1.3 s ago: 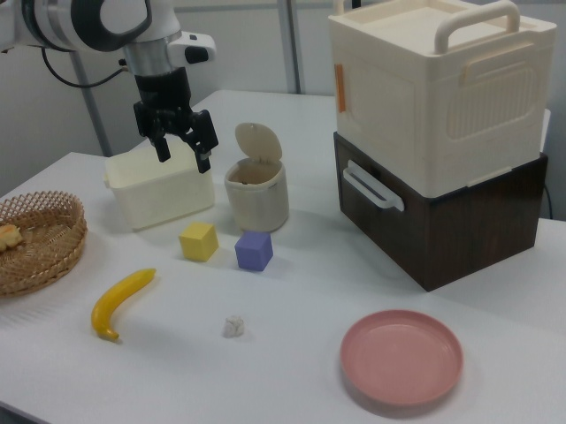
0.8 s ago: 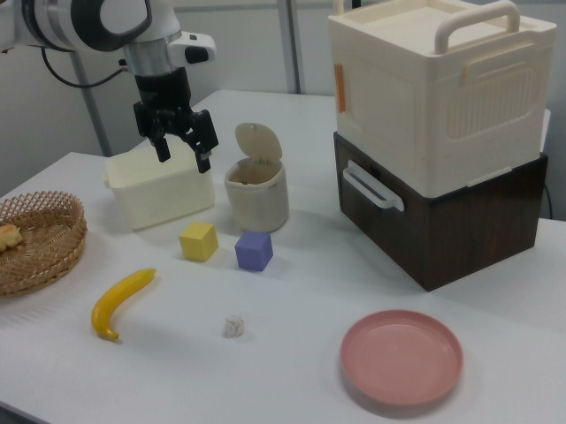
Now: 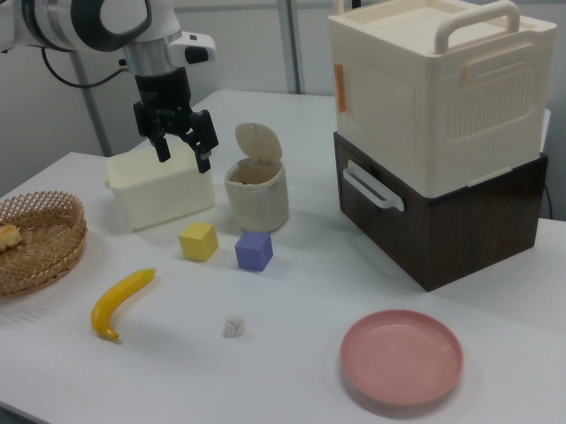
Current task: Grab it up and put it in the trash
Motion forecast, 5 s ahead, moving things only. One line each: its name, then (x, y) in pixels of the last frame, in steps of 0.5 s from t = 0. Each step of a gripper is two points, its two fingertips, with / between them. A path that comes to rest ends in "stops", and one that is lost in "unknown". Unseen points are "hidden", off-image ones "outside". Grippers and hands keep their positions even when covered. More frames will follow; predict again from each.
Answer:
crumpled white paper ball: (233, 326) (233, 326) (233, 326) (233, 326) (233, 326) (233, 326) (233, 326) (233, 326) (233, 326) (237, 314) (244, 285)
gripper: (205, 171)/(168, 161) (204, 171)/(168, 161) (205, 172)/(168, 162) (205, 172)/(168, 162) (205, 175)/(168, 165) (212, 206)/(175, 196) (226, 266)/(190, 255) (244, 308)/(210, 297) (250, 322)/(219, 312) (248, 331)/(223, 323) (244, 327)/(235, 324)

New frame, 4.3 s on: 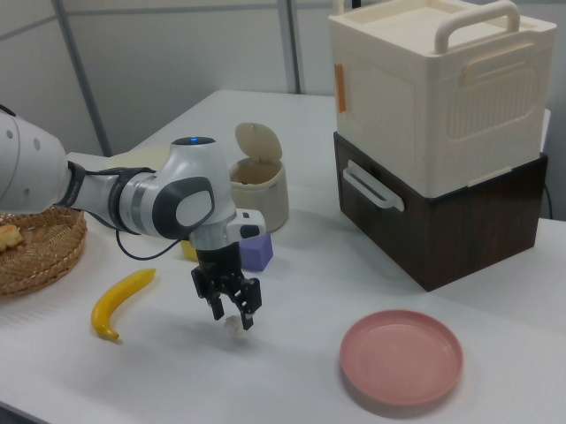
crumpled white paper ball: (233, 326) (241, 298) (249, 270) (254, 240) (251, 203) (249, 166) hidden hidden hidden hidden hidden
gripper: (249, 327)/(222, 318) (245, 330)/(232, 325) (250, 307)/(240, 305) (262, 235)/(253, 234) (251, 187)/(241, 187) (254, 166)/(245, 166) (259, 166)/(246, 166) (261, 159)/(236, 160) (240, 173)/(214, 172) (214, 182)/(181, 180) (202, 184)/(166, 180)

